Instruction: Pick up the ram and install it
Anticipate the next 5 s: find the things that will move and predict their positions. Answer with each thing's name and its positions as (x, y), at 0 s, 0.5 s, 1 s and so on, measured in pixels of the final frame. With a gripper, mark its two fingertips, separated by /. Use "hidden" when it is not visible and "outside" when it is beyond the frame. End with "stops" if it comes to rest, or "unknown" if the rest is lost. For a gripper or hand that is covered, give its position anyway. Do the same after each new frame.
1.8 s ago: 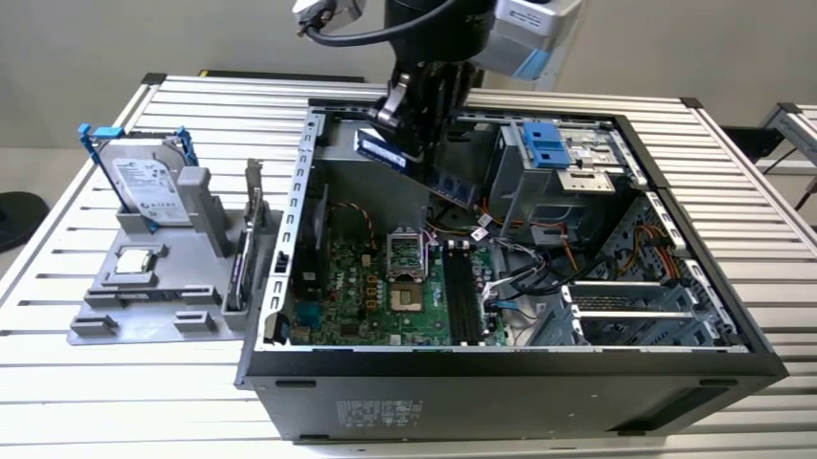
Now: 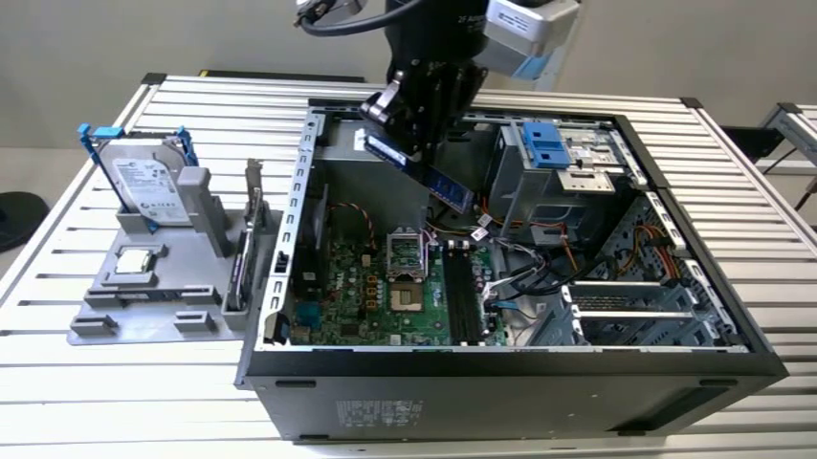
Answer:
blue RAM stick: (419, 171) (420, 171) (421, 172) (423, 172) (424, 172) (426, 172) (428, 172) (430, 172) (433, 172) stops
gripper: (419, 174)/(419, 174) (420, 174)/(420, 174) (421, 174)/(421, 174) (422, 174)/(422, 174) (423, 174)/(423, 174) (425, 174)/(425, 174) (427, 174)/(427, 174) (430, 174)/(430, 174) (432, 173)/(432, 173) stops

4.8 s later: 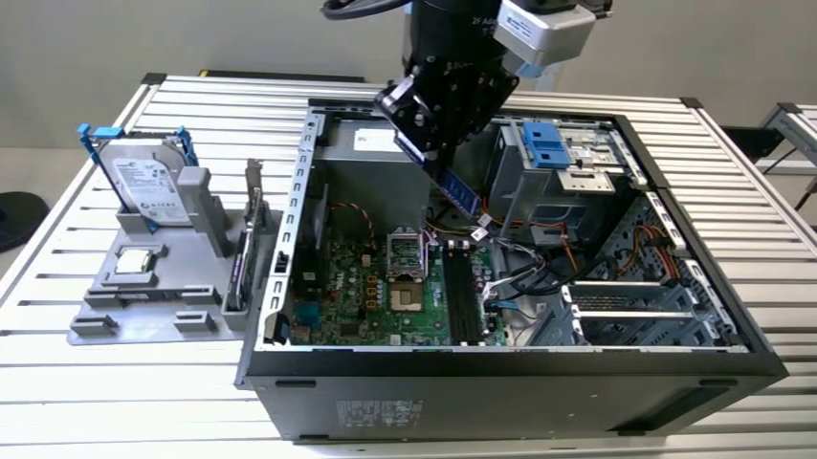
blue RAM stick: (438, 172) (441, 173) (443, 173) (446, 173) (448, 173) (450, 173) stops
gripper: (437, 173)/(437, 173) (439, 173)/(439, 173) (442, 173)/(442, 173) (445, 173)/(445, 173) (447, 173)/(447, 173) (448, 172)/(448, 172) stops

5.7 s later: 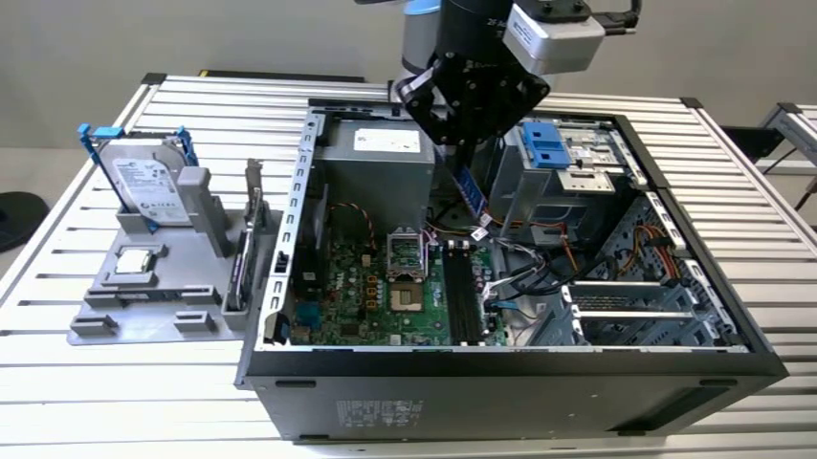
blue RAM stick: (458, 175) (460, 175) (462, 175) (465, 175) (468, 175) (472, 175) (472, 176) (473, 177) (474, 180) stops
gripper: (456, 169)/(456, 169) (458, 168)/(458, 168) (460, 168)/(460, 168) (462, 168)/(462, 168) (467, 168)/(467, 168) (469, 168)/(469, 168) (469, 168)/(469, 168) (469, 171)/(469, 171) (470, 173)/(470, 173) stops

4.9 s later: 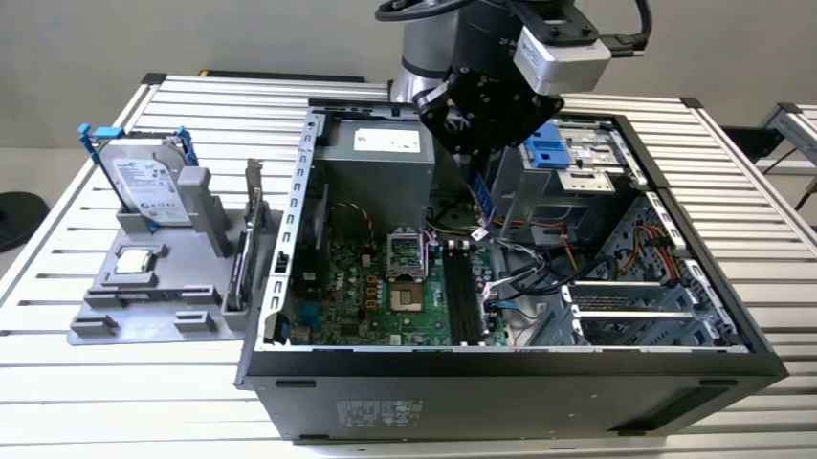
blue RAM stick: (472, 184) (472, 185) (472, 187) (471, 188) (471, 190) (469, 192) (468, 194) (468, 196) stops
gripper: (470, 177)/(470, 177) (470, 179)/(470, 179) (470, 181)/(470, 181) (469, 183)/(469, 183) (469, 185)/(469, 185) (468, 186)/(468, 186) (468, 188)/(468, 188) (467, 190)/(467, 190) (467, 192)/(467, 192) stops

